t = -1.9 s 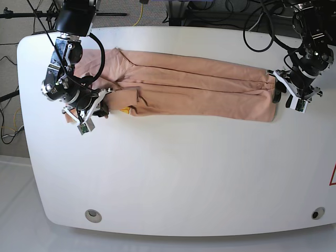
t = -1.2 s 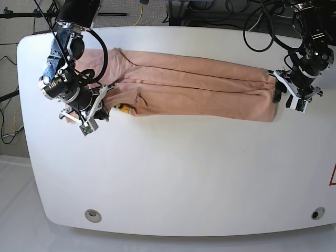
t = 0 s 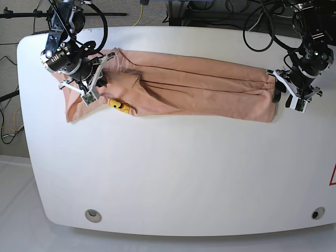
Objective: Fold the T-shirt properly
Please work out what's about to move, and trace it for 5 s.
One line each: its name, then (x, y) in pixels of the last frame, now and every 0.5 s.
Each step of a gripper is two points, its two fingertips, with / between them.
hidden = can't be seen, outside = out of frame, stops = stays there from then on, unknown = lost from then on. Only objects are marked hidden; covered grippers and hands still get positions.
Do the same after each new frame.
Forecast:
peach T-shirt with emoji print: (164, 85) (164, 85) (163, 85) (163, 85) (163, 85) (163, 85) (163, 85) (162, 86) (160, 87) (158, 89) (155, 90)
robot's right gripper: (104, 84)/(103, 85) (105, 81)/(101, 83) (102, 92)/(86, 99) (104, 101)/(87, 108) (111, 101)/(111, 102) (114, 94)/(114, 94) (115, 95)/(114, 96) (113, 111)/(112, 111) (115, 113)/(114, 113) (102, 119)/(102, 120) (99, 108)/(99, 109)

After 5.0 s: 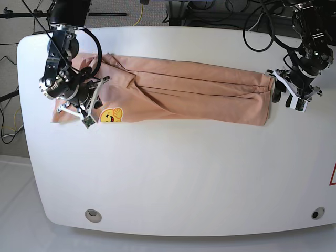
peach T-shirt with emoji print: (155, 90) (155, 90) (157, 92) (162, 96) stops
robot's left gripper: (286, 106)/(275, 102) (287, 106)/(276, 102) (293, 106)/(282, 102) (308, 113)/(286, 108) (306, 107)/(285, 106) (301, 100)/(283, 101) (299, 110)/(279, 110) (295, 107)/(275, 107) (290, 106)/(271, 107) (280, 109)/(261, 109) (272, 106)/(265, 106)
robot's right gripper: (99, 108)/(99, 109) (107, 93)/(107, 93) (114, 92)/(114, 92) (123, 95)/(121, 96) stops

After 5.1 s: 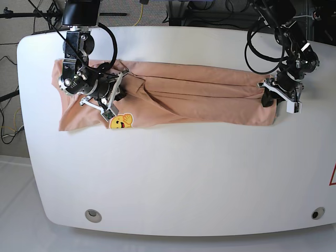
peach T-shirt with emoji print: (162, 95) (162, 96) (162, 98) (151, 98) (143, 98) (135, 97) (132, 96) (131, 96) stops
robot's left gripper: (271, 106)/(266, 106) (273, 105)/(271, 105) (272, 118)/(270, 118) (242, 128)/(240, 127) (210, 130)/(208, 129) (167, 122)/(165, 120) (156, 111)/(154, 110) (154, 111)/(140, 99) (154, 116)/(139, 102) (185, 128)/(168, 113) (197, 111)/(182, 99)

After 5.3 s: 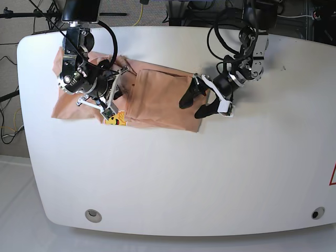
peach T-shirt with emoji print: (129, 93) (128, 93) (127, 92) (139, 93) (151, 96) (153, 97) stops
robot's left gripper: (200, 114)/(186, 105) (193, 109)/(193, 108) (193, 109)/(193, 109) (203, 113)/(202, 113) (217, 115)/(217, 115) (220, 113)/(220, 113) stops
robot's right gripper: (120, 95)/(118, 97) (120, 107)/(117, 108) (105, 115)/(103, 116) (93, 109)/(91, 110) (86, 96)/(73, 99) (94, 92)/(81, 95) (101, 93)/(91, 94) (93, 97)/(82, 98) (93, 91)/(82, 91) (96, 90)/(85, 90) (108, 91)/(97, 92)

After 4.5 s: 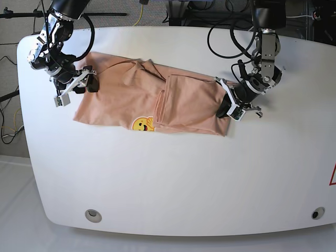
peach T-shirt with emoji print: (153, 97) (154, 96) (155, 96) (155, 98) (158, 101) (161, 100) (165, 100) (168, 100) stops
robot's left gripper: (220, 113)/(219, 112) (220, 112)/(220, 112) (220, 112)/(220, 112) (217, 111)/(217, 111) (210, 110)/(210, 110) (201, 104)/(200, 104) (198, 103)/(198, 103) (196, 103)/(195, 103) (195, 103)/(195, 102) (194, 105)/(194, 105) (204, 126)/(193, 118)
robot's right gripper: (96, 90)/(85, 90) (108, 91)/(97, 92) (106, 91)/(104, 91) (101, 95)/(99, 95) (102, 102)/(100, 103) (120, 104)/(118, 105) (141, 105)/(139, 107) (161, 113)/(159, 114) (174, 102)/(172, 103) (175, 105)/(173, 106) (173, 104)/(171, 106)

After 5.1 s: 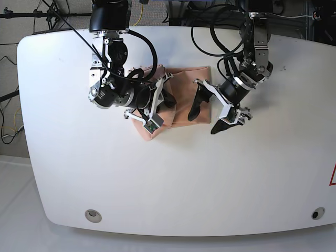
peach T-shirt with emoji print: (170, 99) (176, 97) (183, 96) (183, 97) (186, 97) (186, 98) (186, 98) (186, 96) stops
robot's left gripper: (210, 130)/(192, 119) (240, 138)/(216, 128) (266, 135)/(241, 128) (266, 132)/(242, 125) (266, 133)/(242, 125) (266, 133)/(242, 125) (266, 132)/(242, 124) (266, 132)/(242, 124) (266, 132)/(241, 124) (258, 133)/(234, 124) (216, 129)/(211, 126)
robot's right gripper: (173, 104)/(171, 105) (183, 100)/(181, 102) (189, 92)/(187, 94) (195, 88)/(186, 99) (208, 87)/(201, 99) (214, 85)/(208, 98) (228, 85)/(221, 99) (209, 105)/(201, 118) (175, 109)/(165, 121) (175, 93)/(166, 105) (172, 129)/(170, 132)

